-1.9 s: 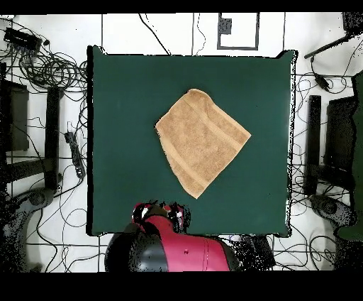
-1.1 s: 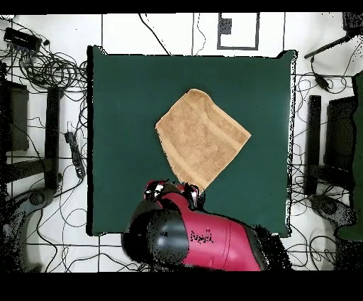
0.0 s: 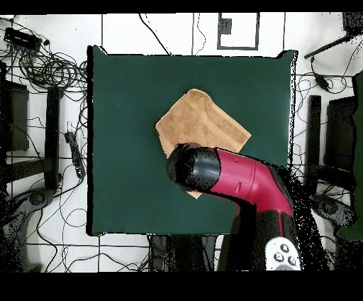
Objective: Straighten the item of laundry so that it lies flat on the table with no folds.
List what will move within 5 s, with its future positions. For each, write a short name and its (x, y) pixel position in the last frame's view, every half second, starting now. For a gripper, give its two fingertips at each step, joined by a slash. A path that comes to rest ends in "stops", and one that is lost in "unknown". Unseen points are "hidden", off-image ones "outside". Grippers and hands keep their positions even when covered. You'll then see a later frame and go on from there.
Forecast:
gripper: (192, 151)/(205, 155) (190, 144)/(202, 147) (188, 137)/(199, 140) (179, 127)/(190, 130) (168, 117)/(180, 120) (165, 118)/(176, 122) (156, 120)/(167, 124) (155, 122)/(165, 126) (148, 126)/(157, 132) (139, 135)/(139, 135) (139, 137)/(139, 137)

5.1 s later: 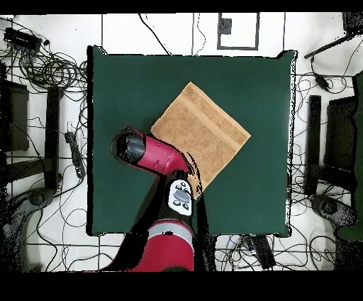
tan towel: (195, 140) (195, 140) (195, 140) (195, 140) (195, 140) (195, 140) (195, 139) (193, 140) (188, 140) (185, 141) (185, 141)
gripper: (139, 137)/(140, 138) (143, 134)/(151, 141) (153, 133)/(162, 140) (157, 133)/(166, 140) (160, 134)/(169, 141) (162, 134)/(167, 138) (164, 135)/(164, 135) (164, 138)/(164, 138) (168, 148)/(168, 148) (196, 122)/(204, 131) (195, 111)/(202, 120)

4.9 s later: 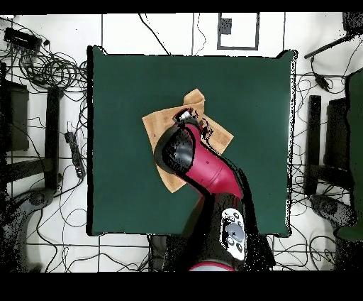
gripper: (195, 110)/(203, 120) (186, 116)/(194, 126) (192, 123)/(200, 132) (229, 116)/(238, 127) (265, 113)/(273, 125) (259, 110)/(267, 121) (247, 100)/(255, 111) (241, 99)/(249, 109) (227, 101)/(236, 110) (218, 101)/(227, 109) (214, 104)/(223, 112)

